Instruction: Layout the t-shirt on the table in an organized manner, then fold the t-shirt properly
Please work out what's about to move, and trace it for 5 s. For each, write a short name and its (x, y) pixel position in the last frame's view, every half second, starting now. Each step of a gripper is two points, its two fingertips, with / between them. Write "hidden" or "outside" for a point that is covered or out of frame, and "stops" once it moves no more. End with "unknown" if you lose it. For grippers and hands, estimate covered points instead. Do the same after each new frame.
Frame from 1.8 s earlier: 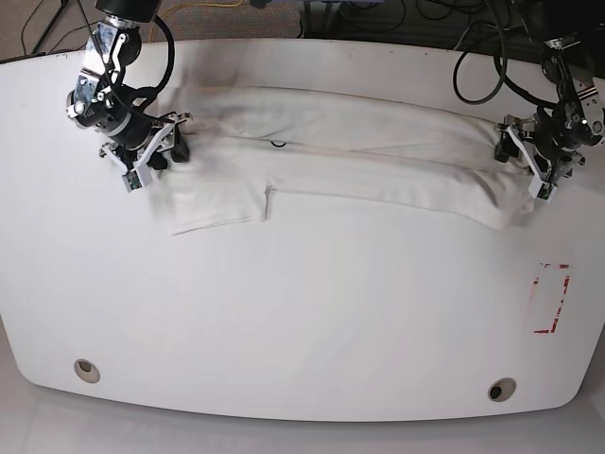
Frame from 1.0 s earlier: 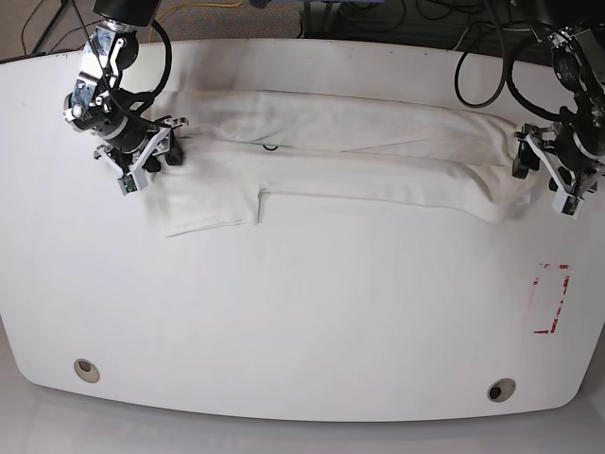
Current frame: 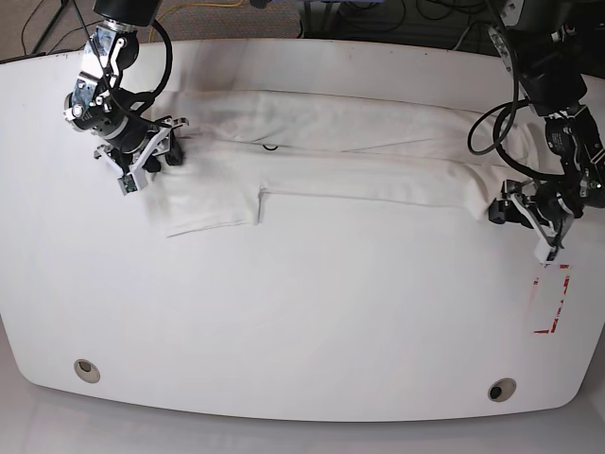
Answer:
robot's left gripper: (517, 226)/(490, 222) (500, 218)/(476, 213) (500, 216)/(493, 214) (505, 207)/(497, 204) (522, 177)/(514, 173) (533, 158)/(525, 155) (527, 208)/(511, 201) (531, 196)/(512, 192) (552, 164)/(534, 160) stops
robot's right gripper: (177, 162)/(159, 166) (177, 162)/(159, 166) (179, 162)/(161, 166) (180, 162)/(162, 166) (180, 162)/(162, 166) (180, 163)/(162, 166) (180, 162)/(162, 167) (180, 162)/(162, 166) (180, 162)/(162, 166) (178, 159)/(159, 164) (160, 197)/(138, 202)

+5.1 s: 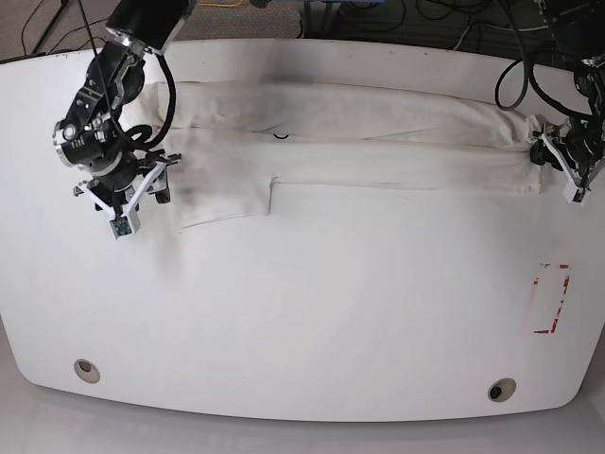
robot's right gripper: (163, 203)/(137, 209) (184, 217)/(155, 221) (200, 218)/(172, 221) (206, 215)/(190, 216) (195, 210)/(194, 210) (212, 185)/(211, 185) (247, 141)/(247, 141) (247, 118)/(230, 132) (218, 126)/(196, 142) (259, 120)/(238, 136) (302, 101)/(283, 121)

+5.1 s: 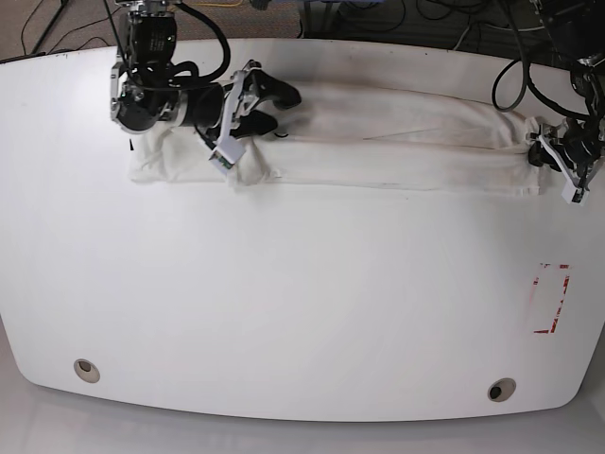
robot's left gripper: (549, 169)/(532, 164) (549, 169)/(532, 164) (542, 170)/(525, 167) (542, 171)/(525, 167) (542, 171)/(525, 167) (542, 171)/(525, 167) (542, 171)/(525, 167) (550, 168)/(533, 164) (571, 179)/(543, 179) (567, 176)/(539, 177) (551, 163)/(523, 163)
robot's right gripper: (292, 109)/(272, 130) (233, 148)/(211, 163) (239, 166)/(219, 175) (287, 144)/(268, 156) (305, 125)/(286, 145) (235, 139)/(213, 157) (213, 141)/(206, 145) (220, 148)/(214, 151) (221, 154)/(216, 157) stops

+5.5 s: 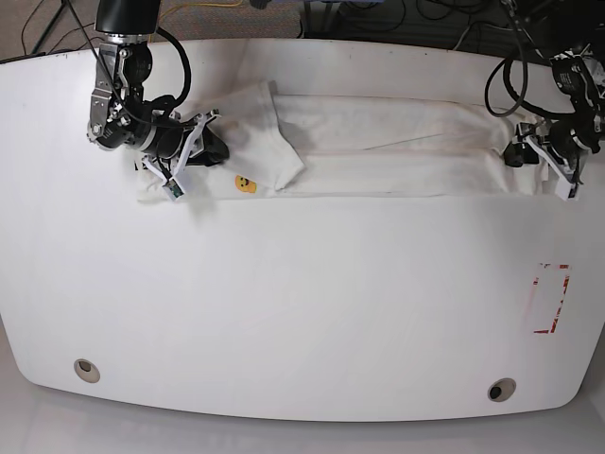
white t-shirt: (337, 146) (336, 146) (320, 148) (295, 148) (288, 149) stops
robot's left gripper: (531, 167)/(508, 166) (512, 165)/(509, 165) (465, 173)/(462, 171) (383, 162)/(380, 159) (356, 166)/(353, 163) (356, 173)/(351, 168) (339, 193)/(318, 165) (374, 204)/(353, 174) (398, 196)/(377, 168) (333, 166)/(316, 136) (352, 179)/(335, 147)

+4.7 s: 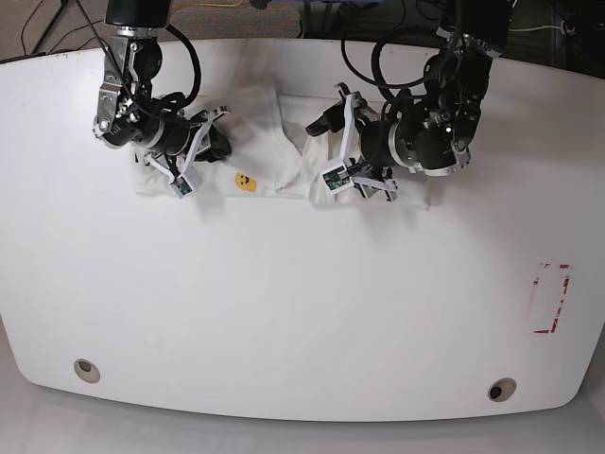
white t-shirt: (285, 149) (285, 149) (285, 149) (284, 148) (283, 148) (286, 148) (289, 148) (293, 149) (294, 164) (296, 176) (299, 174)
robot's left gripper: (325, 170)/(309, 138) (392, 187)/(372, 158) (403, 162)/(399, 157) (405, 158)/(402, 154) (407, 158)/(403, 155) (420, 159)/(417, 155) (419, 156)/(415, 152) (419, 156)/(415, 152) (404, 161)/(400, 158) (364, 160)/(361, 157) (343, 153)/(340, 150)
robot's right gripper: (225, 152)/(219, 155) (225, 152)/(219, 155) (225, 152)/(219, 155) (221, 158)/(214, 161) (177, 176)/(136, 186) (154, 151)/(125, 145) (189, 154)/(161, 152) (201, 153)/(183, 152) (188, 179)/(185, 180) (246, 188)/(243, 190) (284, 198)/(281, 201)

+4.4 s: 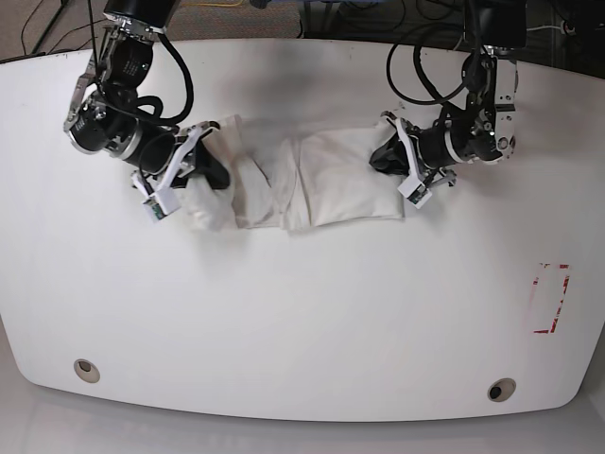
white t-shirt: (295, 176) (299, 175) (302, 173) (306, 172) (319, 174) (331, 176) (339, 177) stops
robot's left gripper: (374, 162)/(370, 159) (343, 153)/(340, 150) (345, 152)/(342, 149) (345, 152)/(342, 149) (347, 154)/(343, 151) (383, 175)/(361, 155) (404, 195)/(379, 173) (543, 234)/(513, 219) outside outside outside
robot's right gripper: (231, 187)/(228, 189) (278, 194)/(275, 197) (298, 197)/(294, 201) (326, 171)/(297, 201) (340, 160)/(314, 192) (305, 168)/(281, 195) (302, 162)/(279, 188) (312, 163)/(289, 189) (363, 151)/(342, 175) (402, 149)/(382, 171) (445, 139)/(428, 166)

